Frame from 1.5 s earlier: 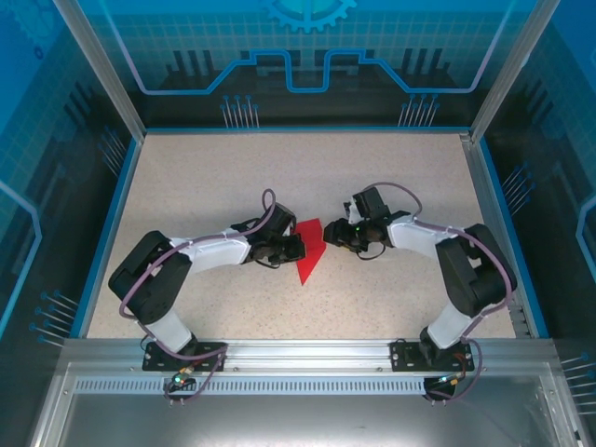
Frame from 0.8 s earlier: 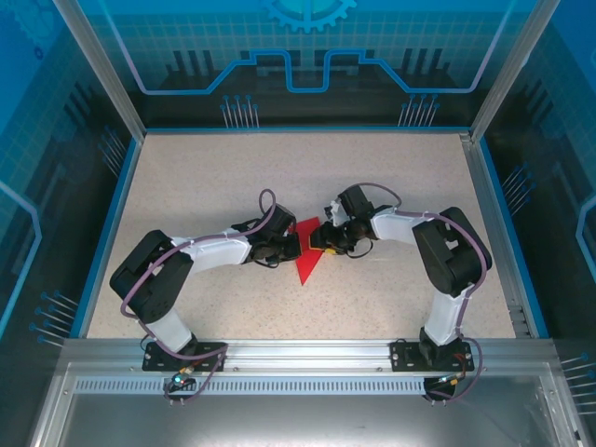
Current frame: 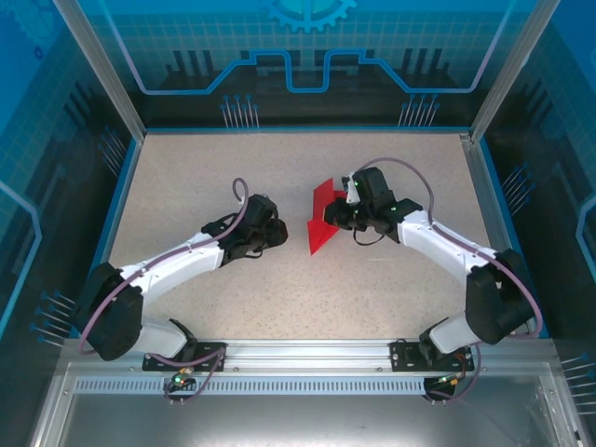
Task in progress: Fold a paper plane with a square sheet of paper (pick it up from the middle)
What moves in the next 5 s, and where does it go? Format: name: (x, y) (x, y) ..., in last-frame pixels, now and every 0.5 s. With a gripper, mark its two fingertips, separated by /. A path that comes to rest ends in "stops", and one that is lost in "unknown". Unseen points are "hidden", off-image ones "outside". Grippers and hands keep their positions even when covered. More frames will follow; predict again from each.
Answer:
red folded paper: (327, 214) (327, 225) (327, 235) (327, 246) (330, 247) (332, 248) stops
robot's left gripper: (272, 234)/(281, 231) (272, 230)/(298, 233) (288, 243)/(304, 253) (304, 248)/(314, 258) (309, 255)/(315, 262) (313, 258)/(315, 260) (319, 259)/(320, 259) (320, 262)/(321, 262) (322, 263)/(322, 263) (321, 264)/(322, 264) (313, 262)/(319, 261)
robot's right gripper: (325, 216)/(326, 217) (323, 226)/(324, 227) (325, 241)/(326, 242) (326, 244)/(327, 245) (325, 245)/(326, 247) (321, 231)/(334, 244) (331, 236)/(346, 245) (331, 245)/(345, 251) stops

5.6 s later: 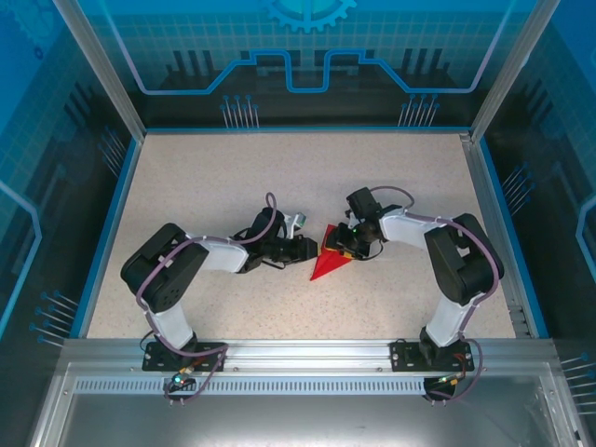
robot's right gripper: (329, 248)/(342, 254) (328, 249)/(342, 254) (327, 250)/(342, 255) (328, 251)/(342, 256) (327, 250)/(342, 256) (331, 252)/(342, 256) (330, 252)/(342, 257) (330, 253)/(342, 257) (330, 253)/(343, 258) (329, 244)/(343, 250) (333, 242)/(334, 242)

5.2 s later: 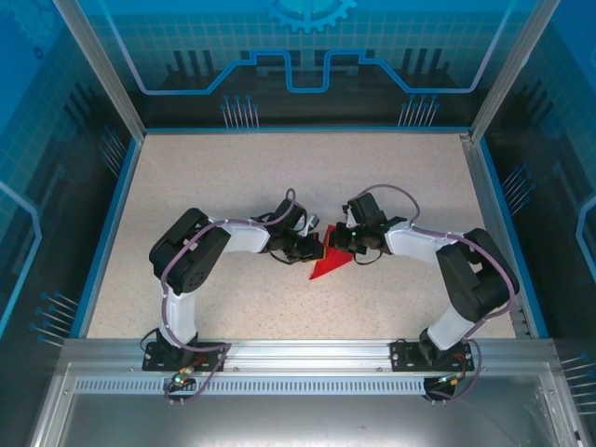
robot's right gripper: (330, 243)/(331, 243) (328, 248)/(328, 248) (333, 250)/(334, 250) (329, 246)/(330, 246) (340, 243)/(340, 243) (351, 231)/(352, 231) (335, 242)/(335, 242) (352, 231)/(352, 231) (345, 228)/(346, 229) (331, 252)/(331, 252) (331, 252)/(331, 252)

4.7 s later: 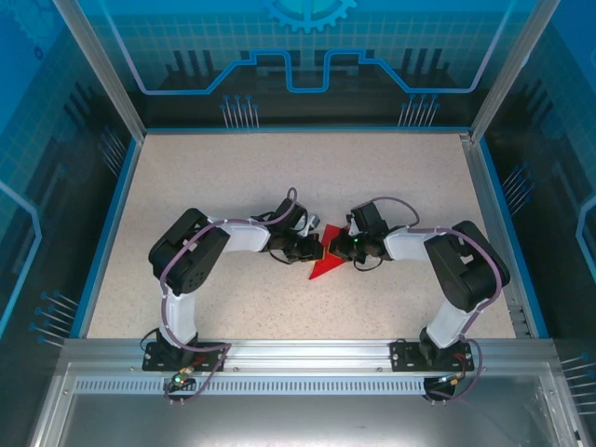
robot's left gripper: (322, 259)/(322, 259) (324, 261)/(326, 260) (320, 271)/(323, 270) (319, 273)/(321, 272) (317, 276)/(320, 275) (317, 277)/(319, 276) (316, 277)/(319, 276) (314, 276)/(317, 275) (309, 279)/(311, 279) (323, 256)/(325, 255) (319, 263)/(321, 263)

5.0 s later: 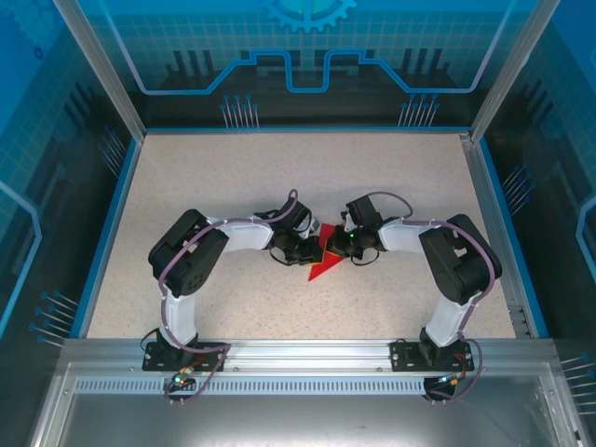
robot's left gripper: (319, 263)/(321, 263) (317, 269)/(318, 269) (315, 274)/(316, 274) (311, 280)/(312, 280) (311, 284)/(311, 284) (311, 284)/(311, 284) (311, 284)/(311, 284) (311, 283)/(311, 283) (311, 284)/(311, 284) (309, 284)/(312, 284) (299, 248)/(317, 247)
robot's right gripper: (329, 252)/(329, 252) (329, 253)/(329, 253) (329, 253)/(329, 253) (328, 252)/(328, 252) (324, 252)/(324, 252) (319, 269)/(319, 269) (318, 270)/(318, 270) (326, 260)/(326, 260) (340, 241)/(340, 241) (351, 219)/(357, 222) (344, 235)/(357, 241)

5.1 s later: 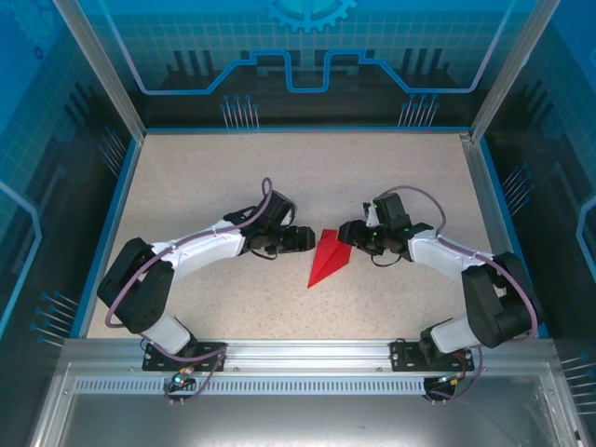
red folded paper: (331, 254) (330, 253) (329, 252) (322, 227) (318, 201) (318, 203) (318, 205) (303, 199) (284, 209) (271, 218) (279, 223)
robot's left gripper: (289, 246)/(311, 244) (268, 246)/(297, 239) (267, 252)/(293, 241) (282, 238)/(298, 223) (303, 223)/(309, 209) (309, 216)/(310, 211) (308, 215)/(308, 215) (296, 210)/(297, 209) (260, 215)/(262, 215) (265, 226)/(273, 227) (265, 215)/(286, 210)
robot's right gripper: (339, 237)/(352, 242) (330, 244)/(339, 249) (326, 242)/(327, 243) (324, 211)/(324, 212) (318, 191)/(318, 191) (317, 192)/(318, 192) (317, 194)/(319, 199) (337, 197)/(355, 206) (348, 209)/(373, 218) (350, 219)/(375, 229) (333, 228)/(359, 235)

